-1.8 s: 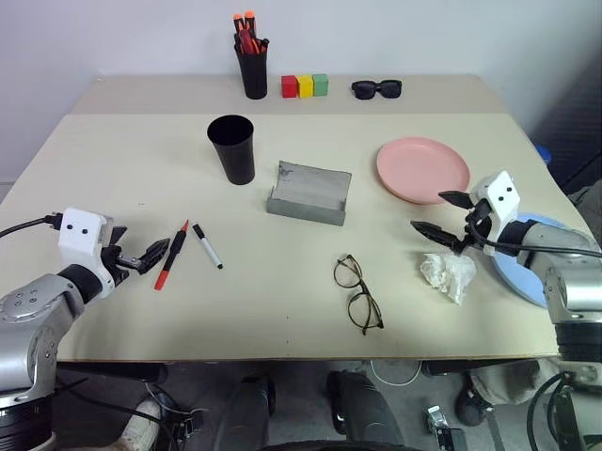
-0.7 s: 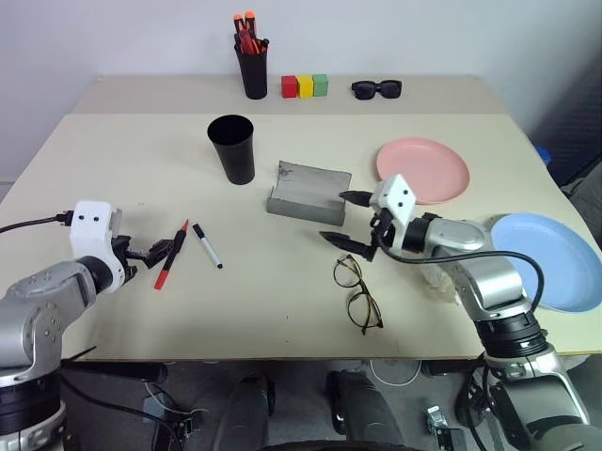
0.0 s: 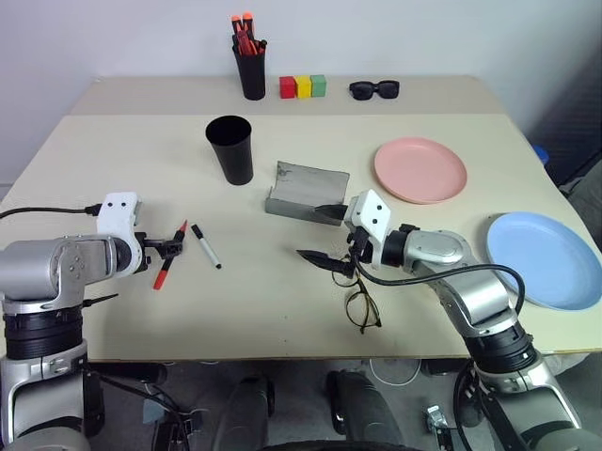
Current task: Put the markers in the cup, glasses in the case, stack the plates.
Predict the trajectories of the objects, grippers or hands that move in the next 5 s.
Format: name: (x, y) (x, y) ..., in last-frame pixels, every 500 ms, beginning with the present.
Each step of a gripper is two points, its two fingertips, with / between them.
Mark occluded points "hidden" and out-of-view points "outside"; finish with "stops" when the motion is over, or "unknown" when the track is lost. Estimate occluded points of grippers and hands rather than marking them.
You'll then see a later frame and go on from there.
red and black marker: (171, 255) (151, 250) (123, 101) (210, 83) (223, 119) (231, 134) (232, 134) (232, 134) (232, 134) hidden hidden
white marker with black cap: (207, 246) (207, 246) (207, 246) (207, 246) (207, 246) (207, 246) (205, 247) (188, 224) (180, 114) (208, 73) hidden
crumpled white tissue: hidden hidden hidden (448, 275) (448, 275) (442, 267) (432, 258) (429, 256) hidden hidden hidden
left gripper: (182, 246)/(143, 241) (157, 242)/(148, 241) (121, 88)/(111, 89) (212, 72)/(202, 73) (221, 80)/(194, 85) (202, 133)/(164, 138) (200, 207)/(170, 211) (189, 211)/(174, 214) (181, 100)/(171, 101) (211, 62)/(202, 63) (232, 82)/(188, 89)
right gripper: (296, 250)/(313, 209) (293, 249)/(311, 207) (281, 191)/(311, 152) (273, 158)/(311, 127) (272, 163)/(311, 131) (286, 202)/(312, 162) (299, 235)/(313, 189) (300, 244)/(313, 197) (287, 207)/(310, 166) (282, 159)/(316, 127) (281, 154)/(318, 123)

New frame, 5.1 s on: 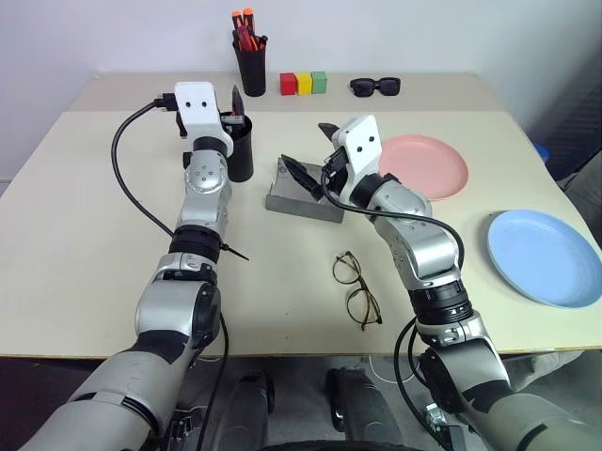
gray glasses case: (309, 194) (309, 194) (309, 194) (305, 197) (288, 214) (280, 233) (279, 244) (279, 244) (275, 245) stops
tortoiseshell eyeglasses: (357, 293) (357, 293) (357, 293) (357, 293) (357, 293) (357, 293) (357, 293) (357, 290) (345, 258) (308, 241) (281, 249)
left gripper: (235, 86)/(182, 93) (267, 94)/(223, 85) (290, 175)/(267, 151) (297, 226)/(291, 201) (278, 240)/(274, 229) (274, 257)/(272, 247) (280, 268)/(279, 253) (276, 275)/(274, 259) (249, 265)/(243, 251) (222, 257)/(214, 245) (217, 253)/(207, 245)
right gripper: (281, 154)/(318, 124) (293, 178)/(325, 141) (331, 216)/(356, 176) (355, 243)/(378, 202) (363, 258)/(385, 219) (364, 270)/(386, 237) (356, 280)/(379, 257) (354, 283)/(365, 273) (347, 253)/(350, 249) (309, 237)/(311, 233) (283, 246)/(287, 239)

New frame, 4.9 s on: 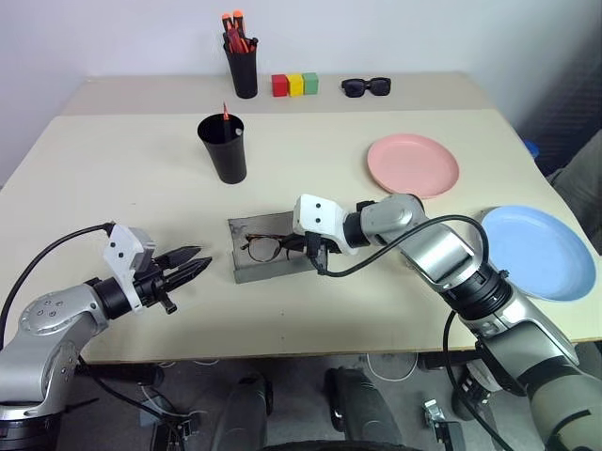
gray glasses case: (274, 246) (276, 247) (278, 247) (283, 256) (287, 267) stops
tortoiseshell eyeglasses: (281, 248) (282, 252) (283, 255) (287, 264) (289, 269) hidden hidden hidden hidden hidden hidden
pink plate: (421, 169) (421, 169) (421, 169) (421, 169) (421, 169) (421, 169) (416, 167) (420, 164) (490, 204) (542, 243) (548, 255)
left gripper: (213, 257)/(202, 248) (233, 237)/(225, 230) (253, 217)/(248, 213) (268, 225)/(264, 221) (279, 253)/(275, 249) (282, 259)/(278, 255) (285, 246)/(282, 242) (294, 240)/(291, 237) (335, 258)/(333, 255) (360, 273)/(358, 269) (358, 273)/(356, 269)
right gripper: (278, 243)/(281, 240) (303, 255)/(308, 239) (327, 266)/(335, 239) (340, 266)/(349, 234) (340, 262)/(350, 231) (347, 242)/(359, 213) (381, 209)/(389, 192) (403, 199)/(408, 188) (471, 237)/(476, 225) (506, 266)/(517, 249) (471, 267)/(495, 240)

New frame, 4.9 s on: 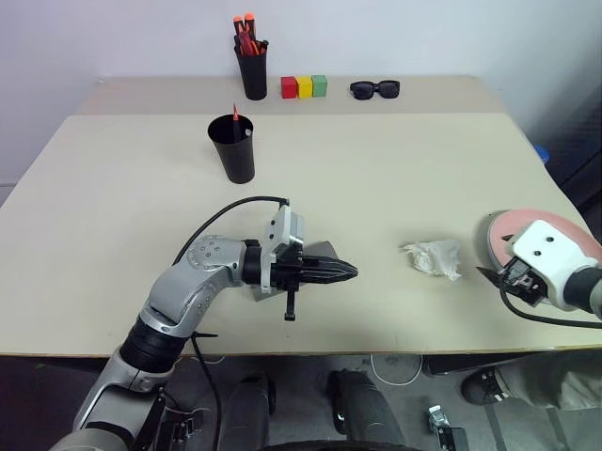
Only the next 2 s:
crumpled white tissue: (429, 256) (441, 259) (478, 257) (534, 254) (518, 263)
left gripper: (358, 273)/(357, 270) (354, 270)/(352, 267) (353, 267)/(351, 264) (337, 256)/(335, 252) (238, 220)/(234, 217)
right gripper: (476, 267)/(501, 238) (454, 266)/(468, 249) (467, 264)/(476, 254) (506, 251)/(519, 237) (419, 213)/(446, 185)

